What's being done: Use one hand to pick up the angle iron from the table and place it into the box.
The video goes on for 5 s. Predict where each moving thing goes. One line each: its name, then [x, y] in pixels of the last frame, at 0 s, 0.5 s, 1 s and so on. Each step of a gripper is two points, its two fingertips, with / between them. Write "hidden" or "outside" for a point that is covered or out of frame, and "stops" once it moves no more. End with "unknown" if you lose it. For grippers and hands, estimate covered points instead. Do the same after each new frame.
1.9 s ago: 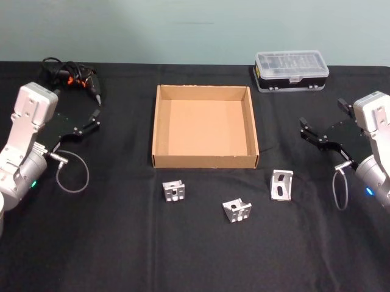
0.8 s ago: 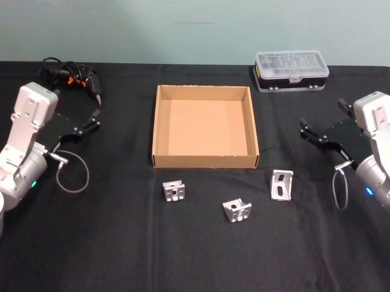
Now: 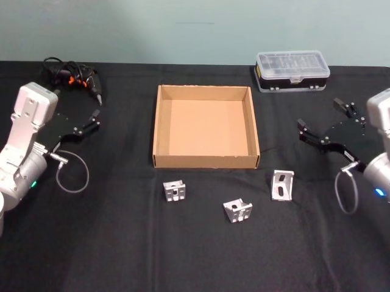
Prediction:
silver slotted angle bracket: [282, 185] [282, 185] [282, 185] [282, 185] [282, 185] [282, 185] [281, 185] [281, 184] [280, 182] [280, 177] [275, 145]
robot's right gripper: [300, 124]/[335, 103] [312, 165]/[335, 138] [297, 187]/[316, 157] [282, 180]/[303, 155] [276, 185]/[298, 160] [277, 185]/[299, 161] [277, 185]/[299, 161] [280, 180]/[294, 165] [287, 175]/[291, 171] [288, 174]/[291, 172] [288, 138]/[290, 136]

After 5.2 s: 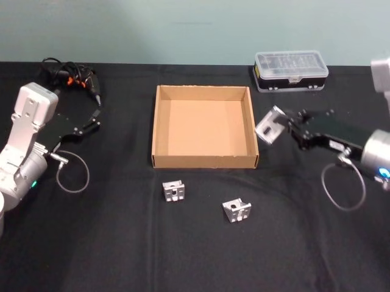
silver slotted angle bracket: [272, 125] [239, 111] [207, 96] [202, 113] [202, 122] [199, 123] stops
robot's right gripper: [282, 118]/[284, 116] [243, 97]/[246, 94] [212, 89]/[215, 87] [207, 99]/[209, 97] [201, 101]/[212, 92] [200, 104]/[224, 84] [223, 123]/[249, 97] [268, 167]/[285, 134] [288, 198]/[291, 161] [271, 221]/[270, 179] [247, 222]/[252, 179]

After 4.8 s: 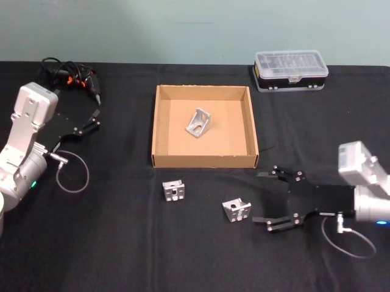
silver slotted angle bracket: [237, 210] [237, 210] [237, 210] [237, 210] [237, 210] [238, 208] [240, 201] [237, 166] [237, 107] [237, 101] [227, 109]
robot's right gripper: [256, 220]/[261, 178] [242, 224]/[246, 183] [240, 228]/[244, 189] [237, 228]/[241, 189] [237, 221]/[240, 194] [240, 211]/[241, 202] [242, 208]/[242, 205] [240, 165]/[241, 162] [237, 104]/[238, 101] [233, 98]/[235, 96] [225, 107]/[227, 105]

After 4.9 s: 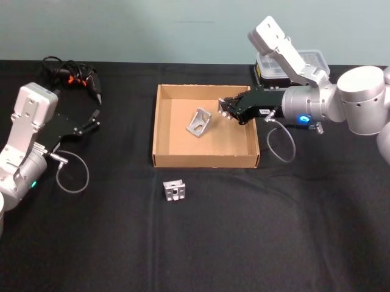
silver slotted angle bracket: [227, 108] [225, 111] [219, 123] stops
robot's right gripper: [225, 106]/[226, 104] [222, 109]/[224, 107] [218, 111]/[225, 104] [212, 116]/[230, 99] [210, 116]/[231, 95] [200, 139]/[213, 112] [182, 187]/[187, 150] [169, 208]/[174, 172] [162, 209]/[169, 173] stops

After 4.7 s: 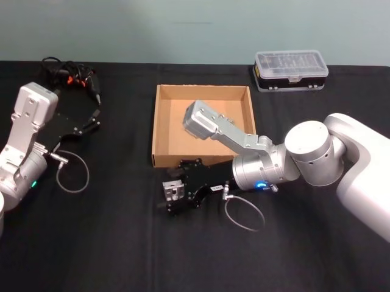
silver slotted angle bracket: [174, 190] [174, 190] [174, 189] [180, 180] [195, 158] [210, 137] [222, 129] [221, 132] [221, 147] stops
robot's right gripper: [162, 208]/[170, 174] [161, 206]/[169, 175] [163, 199]/[167, 183] [165, 194]/[167, 187] [160, 170]/[162, 163] [197, 120]/[201, 114] [213, 131]/[217, 126] [213, 134]/[217, 129] [208, 138]/[220, 125] [202, 142]/[223, 119] [207, 114]/[233, 92]

